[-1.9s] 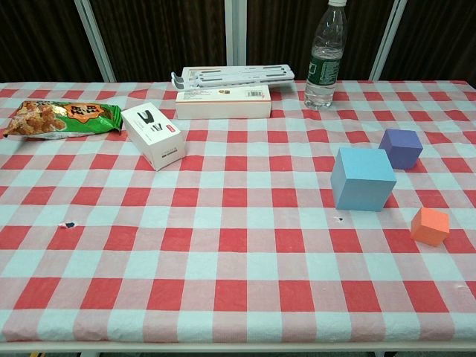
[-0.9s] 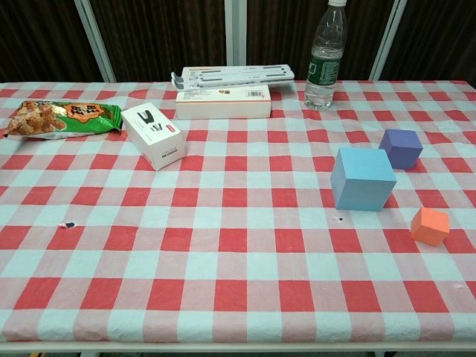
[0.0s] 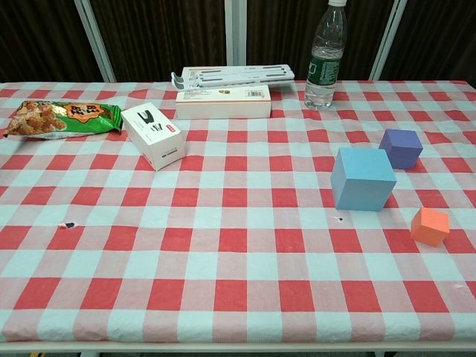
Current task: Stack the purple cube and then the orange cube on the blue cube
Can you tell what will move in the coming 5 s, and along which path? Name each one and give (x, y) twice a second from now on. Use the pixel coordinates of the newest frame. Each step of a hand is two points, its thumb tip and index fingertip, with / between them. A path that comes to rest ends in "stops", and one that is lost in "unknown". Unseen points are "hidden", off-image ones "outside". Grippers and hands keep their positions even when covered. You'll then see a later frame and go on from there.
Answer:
purple cube: (400, 149) (400, 149) (400, 149) (400, 149) (402, 149) (412, 125) (419, 105) (398, 128) (382, 143) (377, 147) (377, 151)
robot hand: outside (443, 144)/(425, 113) (418, 150)/(402, 120) (413, 154)/(399, 127) (411, 156)/(401, 130) (422, 131)/(411, 103) (432, 112)/(417, 80) (410, 134)/(394, 102) (394, 150)/(379, 118) (388, 153)/(373, 122) (386, 158)/(373, 126)

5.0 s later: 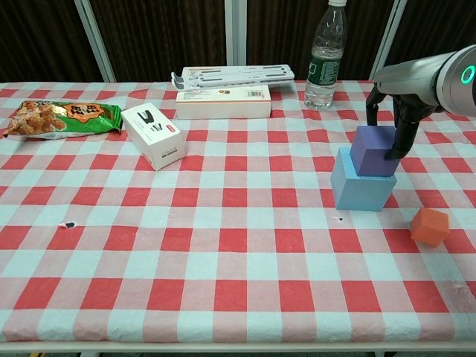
robot hand: (386, 158)/(373, 126) (387, 158)/(371, 127) (392, 148)/(368, 107) outside (474, 208)/(452, 175) (467, 218)/(449, 188) (460, 224)/(444, 195) (453, 231)/(439, 201) (444, 236)/(431, 206) (436, 235)/(427, 207) (437, 232)/(429, 206)

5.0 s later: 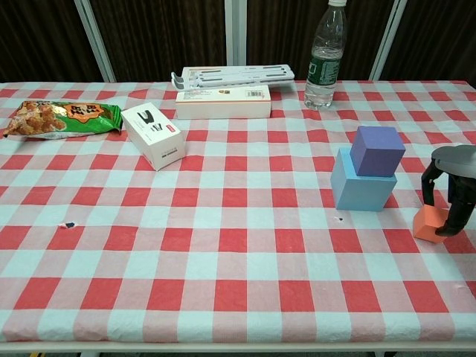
orange cube: (432, 224) (456, 173) (426, 106) (395, 118) (391, 119) (393, 123) (390, 125) stops
robot hand: (437, 232)/(429, 206) (463, 181)/(453, 152) (433, 112)/(422, 83) (401, 123)/(390, 98) (396, 124)/(386, 99) (398, 127)/(387, 103) (394, 129)/(383, 105) (395, 122)/(379, 99) (402, 85)/(385, 63) (410, 39)/(398, 16) outside

